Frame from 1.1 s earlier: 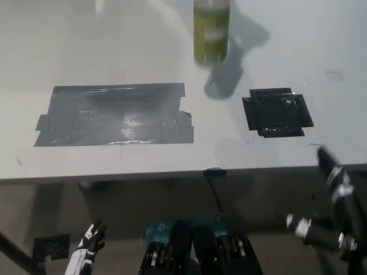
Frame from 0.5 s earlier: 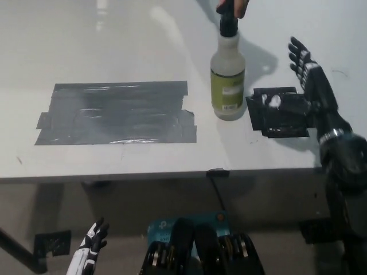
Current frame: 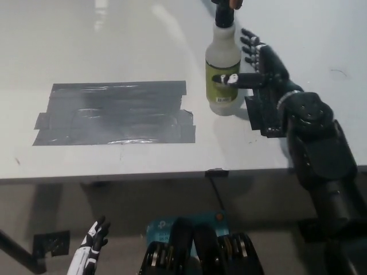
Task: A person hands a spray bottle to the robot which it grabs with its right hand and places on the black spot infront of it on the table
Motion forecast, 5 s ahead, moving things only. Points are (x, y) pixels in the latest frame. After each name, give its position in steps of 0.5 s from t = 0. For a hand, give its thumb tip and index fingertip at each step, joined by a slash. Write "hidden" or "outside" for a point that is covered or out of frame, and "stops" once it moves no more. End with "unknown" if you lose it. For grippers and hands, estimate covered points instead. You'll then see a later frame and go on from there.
spray bottle with green label: (224, 58) (223, 50) (231, 35) (247, 17) (277, 49) (292, 69) (285, 74) (280, 76) (277, 81) stops
left robot hand: (99, 231)/(103, 217) (97, 226)/(102, 211) (96, 223)/(101, 208) (95, 221)/(100, 206) (95, 221)/(100, 206) (95, 221)/(101, 206) (95, 221)/(101, 206) (96, 221)/(102, 206) (97, 219)/(103, 203) (97, 216)/(103, 201) (96, 213)/(102, 198)
right robot hand: (213, 78)/(243, 30) (202, 75)/(231, 40) (209, 59)/(236, 35) (221, 33)/(251, 18) (249, 65)/(279, 55) (264, 85)/(291, 80) (261, 98)/(287, 84) (256, 113)/(287, 89) (265, 133)/(300, 96) (296, 190)/(325, 118) (232, 260)/(260, 190)

